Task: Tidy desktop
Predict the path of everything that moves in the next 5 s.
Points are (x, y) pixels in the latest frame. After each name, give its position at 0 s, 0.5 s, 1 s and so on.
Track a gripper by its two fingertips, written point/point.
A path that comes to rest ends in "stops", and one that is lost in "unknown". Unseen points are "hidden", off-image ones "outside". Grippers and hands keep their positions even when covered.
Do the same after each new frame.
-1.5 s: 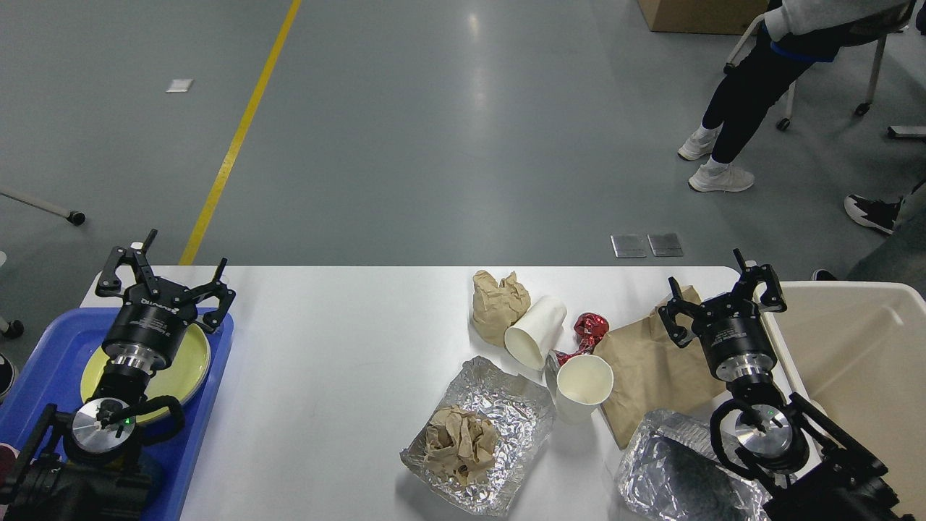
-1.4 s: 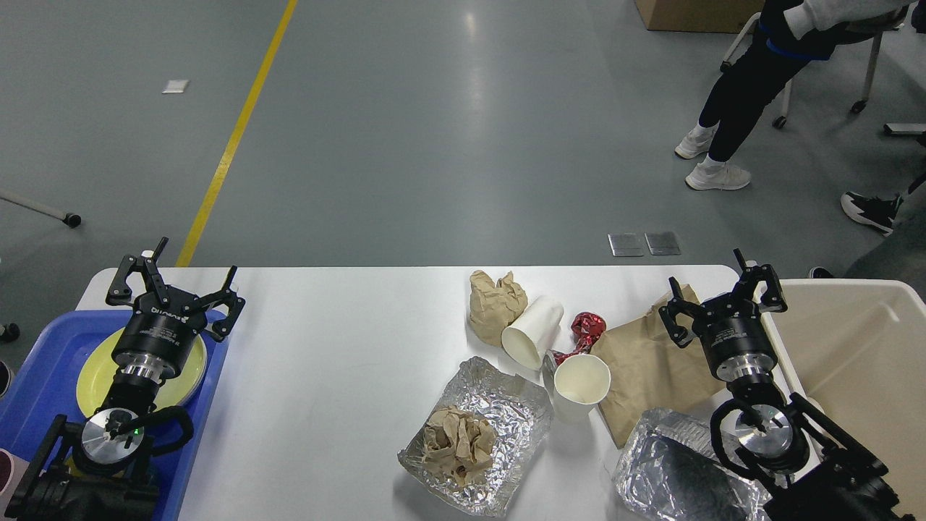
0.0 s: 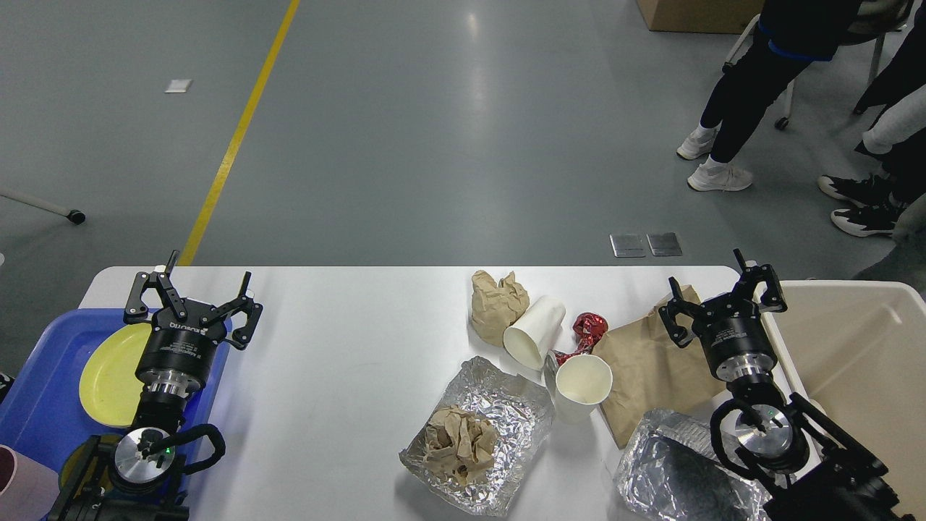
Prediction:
robot's right gripper: (732, 248)/(674, 275) (732, 248)/(674, 275) (732, 248)/(674, 275) (732, 248)/(674, 275) (743, 236)/(683, 262) (770, 248)/(707, 270) (735, 245)/(678, 273) (727, 207)/(669, 239) (663, 165)/(648, 220) (593, 185)/(641, 215) (567, 278)/(643, 275)

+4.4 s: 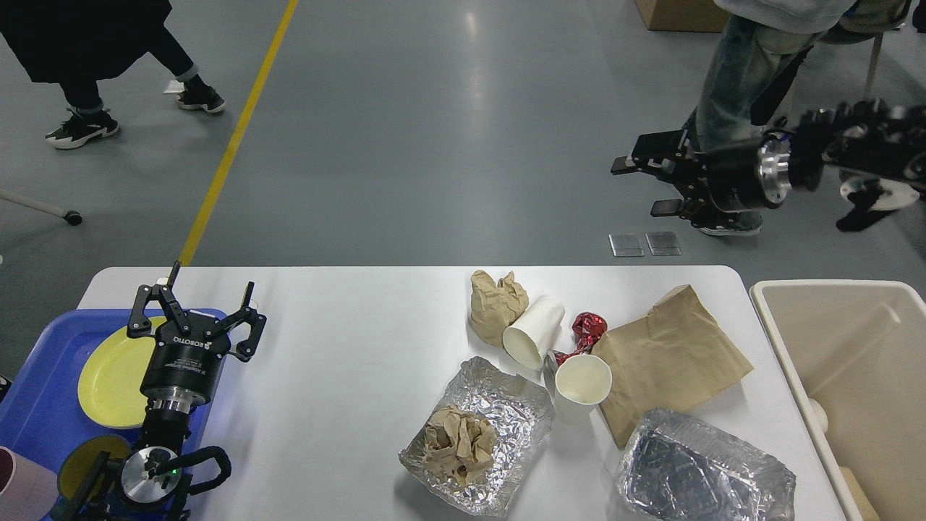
flat brown paper bag: (667, 363) (667, 363) (667, 363) (667, 363) (667, 363) (667, 364) (664, 367) (661, 369) (661, 367) (657, 332) (653, 296)
crumpled brown paper ball: (499, 305) (499, 305) (499, 305) (499, 305) (499, 305) (499, 305) (499, 305) (499, 305) (499, 305) (481, 303) (462, 301)
white paper cup: (535, 331) (535, 331) (535, 331) (535, 331) (535, 331) (535, 331) (535, 331) (535, 331) (535, 331) (523, 329) (510, 327)
crushed red can: (579, 342) (579, 342) (579, 342) (579, 342) (579, 342) (579, 342) (579, 342) (579, 342) (579, 342) (565, 335) (550, 329)
dark crinkled foil tray: (705, 469) (705, 469) (705, 469) (705, 469) (705, 469) (705, 469) (709, 472) (716, 476) stops
robot's right gripper: (610, 172)/(649, 209) (571, 262)/(644, 263) (535, 311)/(613, 307) (674, 284)/(743, 299) (649, 289)/(697, 321) (625, 315)/(671, 344) (629, 328)/(666, 348) (655, 346)/(655, 346) (653, 338)/(653, 338) (635, 292)/(635, 292) (640, 264)/(640, 264)

